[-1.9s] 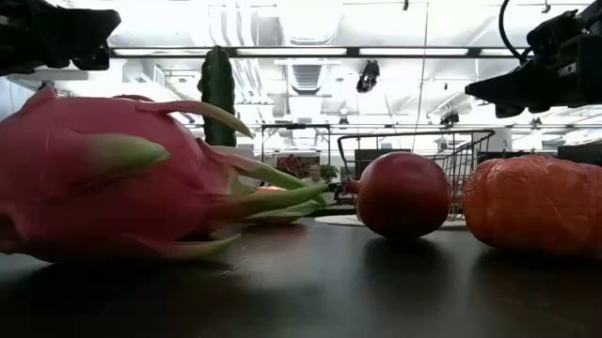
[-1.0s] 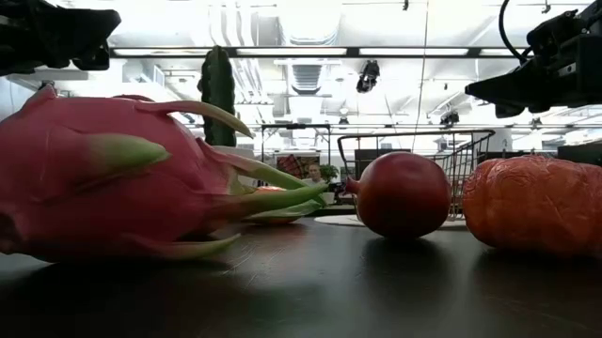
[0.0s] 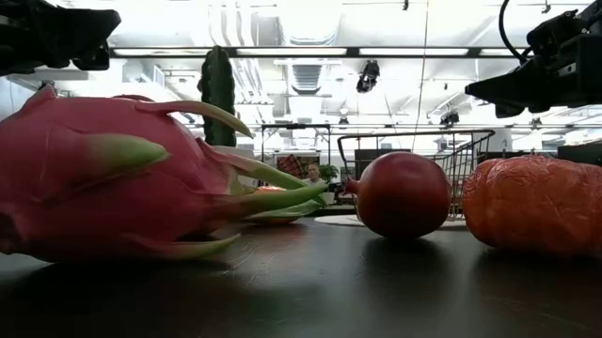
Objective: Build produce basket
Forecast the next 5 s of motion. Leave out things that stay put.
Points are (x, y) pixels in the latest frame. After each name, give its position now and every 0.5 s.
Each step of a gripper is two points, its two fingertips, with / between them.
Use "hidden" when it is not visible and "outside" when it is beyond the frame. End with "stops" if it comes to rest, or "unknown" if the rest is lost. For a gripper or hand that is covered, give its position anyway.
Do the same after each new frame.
right gripper: (465, 89)/(468, 92) (465, 89)/(468, 92) (465, 89)/(468, 92) (465, 89)/(468, 92) (460, 93)/(461, 99) (460, 80)/(461, 85) (465, 13)/(469, 14) outside (435, 4)/(438, 32) (429, 15)/(435, 41) (418, 33)/(423, 59)

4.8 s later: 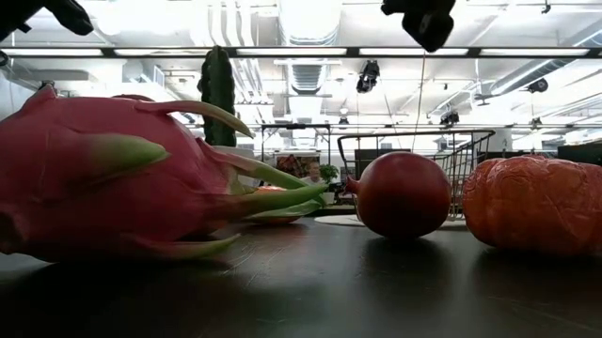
red pomegranate: (403, 195) (403, 195) (403, 195) (403, 195) (403, 195) (401, 196) (360, 136) (293, 37) (369, 84) (383, 104) (378, 115)
right gripper: (423, 26)/(431, 51) (409, 43)/(411, 71) (395, 59)/(391, 92) (397, 93)/(389, 119) (405, 153)/(392, 159) (403, 177)/(391, 176) (357, 118)/(356, 122) (288, 23)/(301, 34) (368, 72)/(378, 78) (377, 94)/(394, 98) (372, 105)/(389, 108)

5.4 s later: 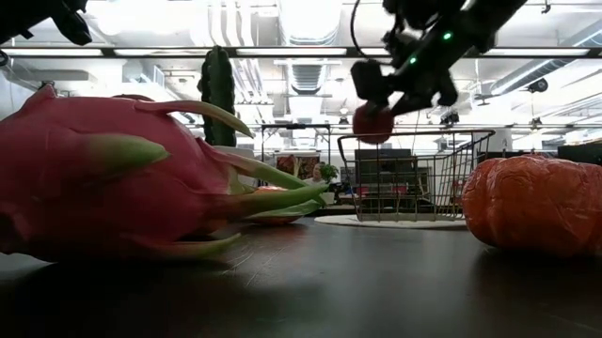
red pomegranate: (373, 124) (374, 149) (375, 175) (378, 195) (385, 196) (390, 196) stops
left gripper: outside outside outside outside outside outside outside outside (232, 45)/(231, 40) (222, 66)/(224, 61) (203, 105)/(210, 101)
right gripper: (366, 115)/(384, 116) (363, 139)/(386, 140) (361, 162)/(389, 163) (361, 172)/(392, 173) (373, 130)/(394, 127) (392, 84)/(396, 84) (408, 42)/(411, 47) (400, 18)/(402, 24) (388, 22)/(390, 27) (389, 34)/(391, 39) (403, 54)/(405, 59)

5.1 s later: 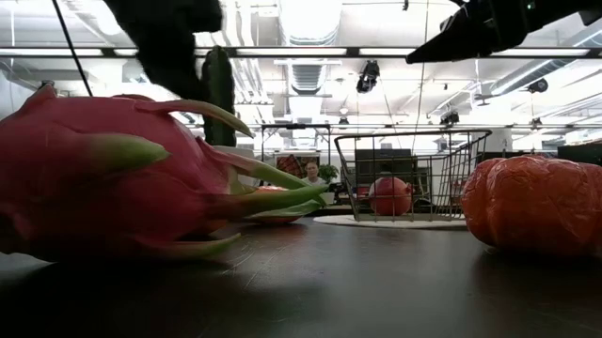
green lime: hidden hidden hidden hidden (239, 94) (278, 46) (303, 15) (305, 12) (316, 21) (347, 46) (379, 80)
left gripper: (199, 113)/(207, 109) (141, 161)/(177, 157) (155, 195)/(186, 190) (196, 147)/(216, 140) (237, 100)/(246, 90) (278, 46)/(281, 37) (303, 12)/(302, 3) (301, 12)/(301, 0) (290, 12)/(287, 0) (271, 5)/(267, 0) (254, 0)/(249, 0)
right gripper: (405, 58)/(408, 63) (405, 65)/(408, 69) (405, 65)/(408, 69) (404, 62)/(407, 67) (402, 60)/(405, 65) (361, 23)/(364, 24) (324, 0)/(327, 4) (304, 2)/(308, 10) (312, 9)/(318, 17) (339, 29)/(350, 39) (369, 66)/(383, 73)

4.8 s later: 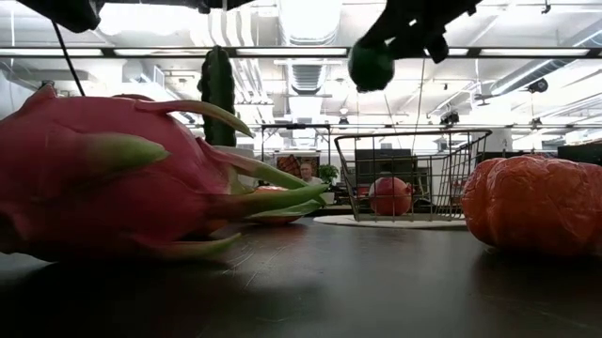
green lime: (371, 66) (392, 100) (408, 145) (407, 183) (400, 197) stops
left gripper: (263, 0)/(259, 0) (241, 0)/(235, 0) (242, 0)/(236, 0) (243, 0)/(237, 0) (250, 6)/(246, 4) (263, 17)/(260, 12) (298, 31)/(296, 25) (301, 42)/(313, 9) (295, 74)/(315, 41) (289, 112)/(315, 87) (264, 146)/(289, 146)
right gripper: (358, 47)/(374, 58) (384, 96)/(395, 96) (400, 144)/(403, 140) (406, 168)/(405, 164) (391, 132)/(391, 126) (365, 67)/(369, 54) (374, 65)/(377, 67) (377, 56)/(379, 61) (379, 58)/(380, 63) (381, 65)/(382, 70) (381, 69)/(383, 73)

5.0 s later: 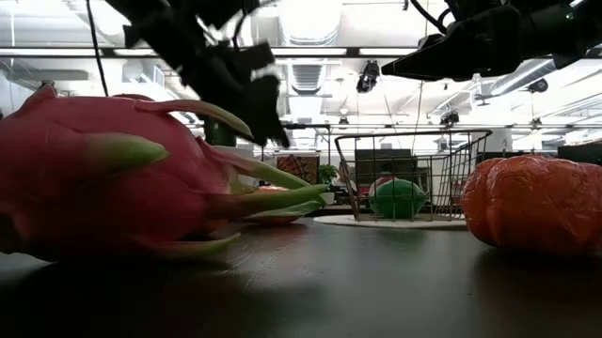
red-orange mango: (271, 205) (271, 205) (281, 141) (291, 78) (306, 34) (325, 2) (349, 35) (373, 69) (398, 102) (406, 133) (414, 163)
left gripper: (264, 146)/(289, 146) (263, 205)/(284, 199) (279, 139)/(289, 133) (294, 73)/(293, 68) (307, 31)/(302, 26) (318, 4)/(314, 0) (298, 9)/(300, 3) (279, 14)/(287, 6) (260, 20)/(273, 9) (259, 17)/(271, 7) (258, 14)/(270, 5)
right gripper: (381, 69)/(383, 73) (382, 69)/(383, 75) (377, 59)/(383, 54) (372, 49)/(384, 32) (353, 28)/(365, 15) (324, 0)/(333, 0) (342, 31)/(357, 30) (360, 61)/(382, 60) (378, 92)/(406, 90) (384, 121)/(413, 114) (390, 150)/(420, 138)

